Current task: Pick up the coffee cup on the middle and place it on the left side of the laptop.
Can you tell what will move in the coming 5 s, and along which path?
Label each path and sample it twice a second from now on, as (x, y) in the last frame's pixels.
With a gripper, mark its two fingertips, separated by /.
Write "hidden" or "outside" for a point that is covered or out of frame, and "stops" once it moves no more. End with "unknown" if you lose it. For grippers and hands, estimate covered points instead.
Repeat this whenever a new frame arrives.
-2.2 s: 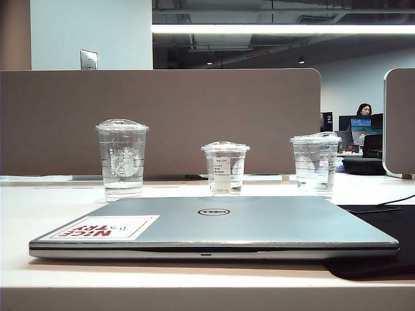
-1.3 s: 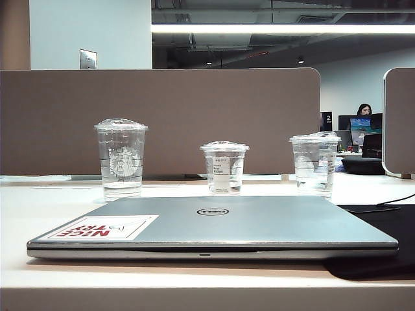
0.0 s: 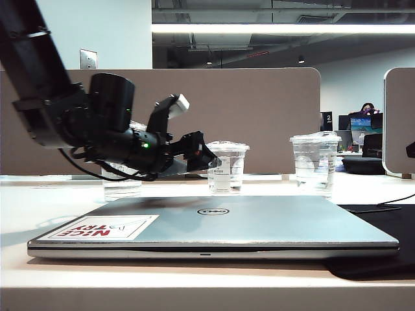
small clear lidded coffee cup with white label: (225, 168) (225, 168) (228, 168) (229, 168) (230, 145) (197, 101) (112, 110) (67, 161) (64, 184) stops
robot's left gripper: (193, 169)/(223, 163) (202, 183)/(232, 178) (218, 181)/(248, 177) (224, 181)/(251, 177) (232, 166)/(253, 162) (209, 107)/(229, 99) (103, 99)/(129, 93) (60, 184)/(92, 184) (63, 195)/(94, 192) (51, 202)/(93, 199) (19, 192)/(69, 188)

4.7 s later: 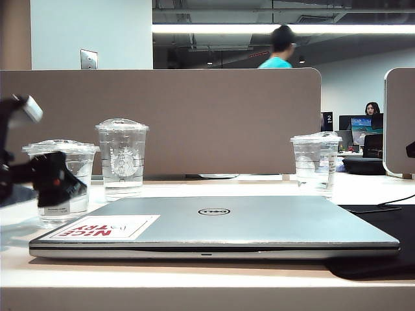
robot's left gripper: (43, 196)/(89, 192) (5, 189)/(56, 185) (36, 139)/(38, 138) (15, 92)/(18, 91) outside outside outside outside outside stops

